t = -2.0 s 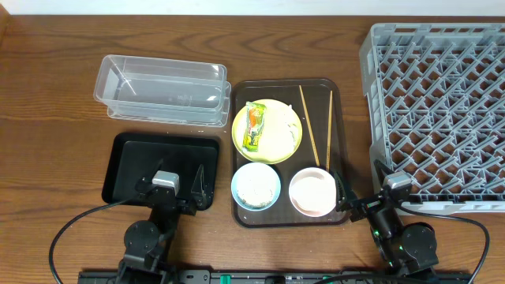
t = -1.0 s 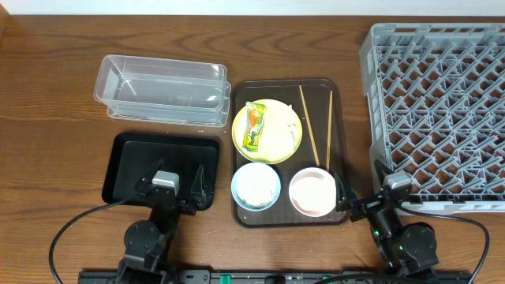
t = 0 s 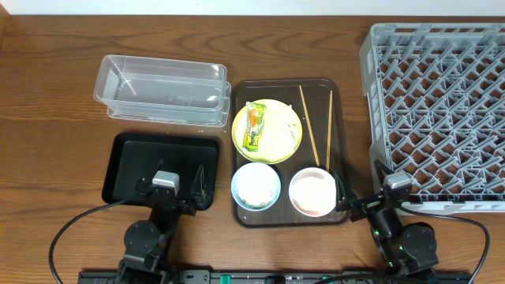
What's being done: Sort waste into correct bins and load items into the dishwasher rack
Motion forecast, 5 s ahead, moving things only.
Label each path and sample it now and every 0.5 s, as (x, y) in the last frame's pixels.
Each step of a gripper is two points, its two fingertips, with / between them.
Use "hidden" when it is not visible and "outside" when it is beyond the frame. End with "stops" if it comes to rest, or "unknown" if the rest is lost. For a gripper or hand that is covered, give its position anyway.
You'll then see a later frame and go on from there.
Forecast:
white cup: (314, 192) (314, 192) (314, 192) (314, 192) (314, 192) (314, 192) (302, 178) (290, 163) (280, 150) (279, 148) (347, 129)
robot's left gripper: (166, 155)/(205, 165) (171, 154)/(209, 166) (178, 145)/(217, 160) (212, 128)/(248, 133) (273, 155)/(302, 167) (303, 176)/(319, 185) (308, 169)/(309, 169) (271, 134)/(271, 134) (267, 143)/(267, 144) (267, 140)/(267, 143) (267, 137)/(267, 148)
robot's right gripper: (337, 172)/(374, 161) (337, 171)/(373, 159) (343, 161)/(383, 150) (328, 134)/(370, 130) (377, 137)/(416, 157) (378, 138)/(416, 160) (378, 138)/(416, 160) (321, 150)/(346, 128) (279, 170)/(288, 136) (279, 164)/(285, 141) (352, 138)/(371, 139)

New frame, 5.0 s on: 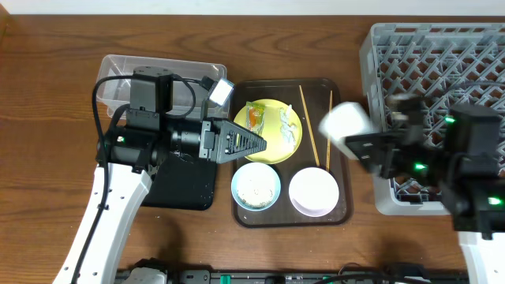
white cup: (347, 129) (418, 171) (409, 183) stops
green and yellow snack wrapper: (253, 126) (253, 126) (253, 126) (253, 126) (253, 126) (253, 126) (250, 99) hidden hidden (200, 95) (200, 95)
robot's left gripper: (267, 137)/(267, 148) (267, 136)/(267, 146) (266, 137)/(267, 146) (261, 132)/(281, 139) (251, 110)/(275, 112) (246, 121)/(262, 123) (256, 104)/(256, 104) (189, 78)/(206, 77) (232, 83)/(257, 86) (279, 118)/(300, 125) (292, 129)/(294, 129)
robot's right gripper: (352, 138)/(371, 139) (413, 168)/(432, 185) (403, 169)/(434, 195) (381, 137)/(406, 151) (342, 136)/(370, 136) (346, 134)/(377, 136) stops

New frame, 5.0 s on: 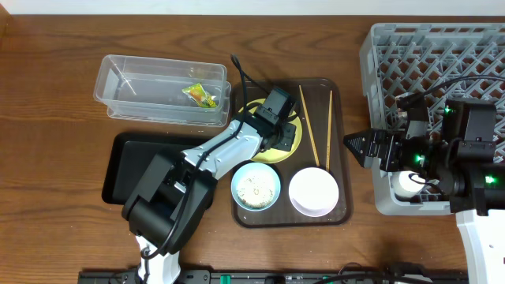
light blue bowl: (256, 187) (256, 187) (256, 187) (256, 187) (256, 187) (256, 187) (248, 183) (230, 174) (211, 165) (202, 159) (196, 156)
leftover rice: (256, 191) (256, 191) (256, 191) (256, 191) (256, 191) (256, 191) (248, 187) (228, 179) (208, 170) (191, 173) (178, 178)
robot's left gripper: (292, 129)/(294, 129) (293, 115)/(293, 115) (246, 85)/(247, 85) (191, 80)/(220, 78) (252, 141)/(275, 147) (281, 175)/(301, 179) (288, 184)/(290, 185) (278, 158)/(279, 158) (229, 146)/(230, 146) (196, 145)/(196, 145) (190, 140)/(190, 140)

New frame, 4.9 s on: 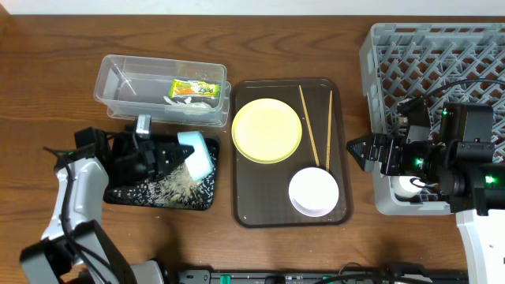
light blue bowl: (196, 155) (195, 158) (190, 161) (200, 165) (237, 181) (257, 194) (260, 196) stops
robot's left gripper: (191, 142)/(191, 142) (189, 143)/(189, 142) (183, 145)/(183, 145) (197, 150)/(197, 150) (259, 174)/(260, 174) (284, 190)/(297, 194) (260, 160)/(284, 164) (187, 125)/(227, 128) (176, 130)/(220, 134) (134, 133)/(179, 132) (143, 158)/(184, 159)

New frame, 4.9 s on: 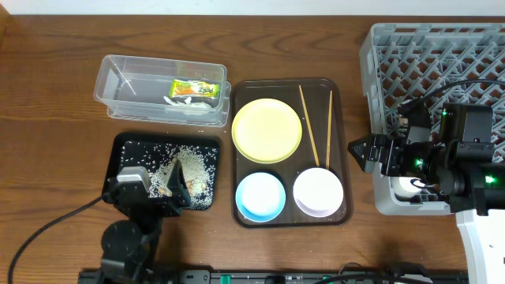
wooden chopstick: (310, 129) (310, 129) (310, 129) (310, 129) (310, 129) (310, 129) (312, 129) (350, 83) (397, 85) (390, 106) (387, 114)
robot's left gripper: (140, 156)/(182, 158) (152, 159)/(190, 161) stops
robot's right gripper: (350, 143)/(385, 149) (350, 143)/(385, 149) (350, 143)/(385, 149) (350, 143)/(385, 149) (316, 136)/(346, 133) (310, 122)/(327, 121) (313, 133)/(313, 133) (355, 93)/(355, 93) (397, 97)/(397, 97) (383, 104)/(405, 104) (329, 112)/(345, 113)

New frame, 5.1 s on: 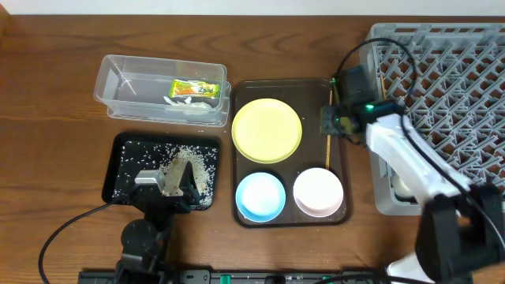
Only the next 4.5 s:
wooden chopstick: (329, 133) (326, 133) (353, 109) (397, 115) (389, 123) stops
robot's right gripper: (325, 118)/(340, 119) (325, 126)/(326, 126) (352, 104)/(352, 104) (396, 99)/(403, 100) (373, 90)/(390, 91) (300, 120)/(323, 116) (298, 129)/(320, 128) (319, 159)/(340, 159) (321, 188)/(345, 189) (330, 191)/(345, 192)

